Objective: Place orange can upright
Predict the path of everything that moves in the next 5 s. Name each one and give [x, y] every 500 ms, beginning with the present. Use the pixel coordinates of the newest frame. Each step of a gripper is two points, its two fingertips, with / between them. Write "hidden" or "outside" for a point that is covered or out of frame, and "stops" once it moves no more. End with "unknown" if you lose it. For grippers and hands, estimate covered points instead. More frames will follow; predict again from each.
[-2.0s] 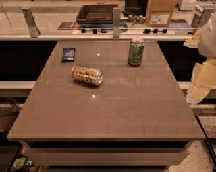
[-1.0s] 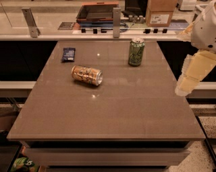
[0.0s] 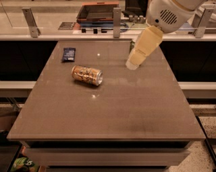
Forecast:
robot gripper: [131, 67]/[143, 24] [108, 61]/[122, 24] [93, 62]/[108, 28] [89, 70]/[104, 36] [87, 74]/[101, 40] [85, 74]/[99, 41] [81, 70]/[96, 41] [74, 75]/[93, 46] [71, 83]/[93, 55] [71, 87]/[93, 61] [74, 88]/[91, 68]

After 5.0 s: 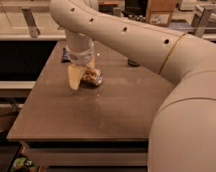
orange can: [87, 75] [84, 78] [84, 78] [84, 78] [87, 77] [91, 77] [96, 75] [99, 69] [99, 61] [97, 55] [92, 54]
robot gripper: [74, 88]/[91, 68] [78, 85]/[88, 70] [79, 84]/[88, 70] [79, 84]/[88, 70] [81, 84]/[91, 69] [85, 84]/[95, 69] [90, 82]/[99, 67] [93, 77]/[101, 61] [92, 69]/[99, 53] [90, 63]/[96, 47] [85, 62]/[92, 46]

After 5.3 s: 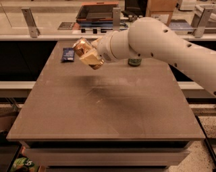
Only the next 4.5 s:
orange can: [88, 53] [86, 58] [86, 63] [86, 65] [86, 67] [86, 69] stops
robot gripper: [82, 61]/[89, 45] [80, 65]/[89, 50] [79, 70]/[89, 54] [80, 71]/[89, 57] [80, 73]/[89, 60] [80, 75]/[90, 62] [80, 75]/[91, 63] stops

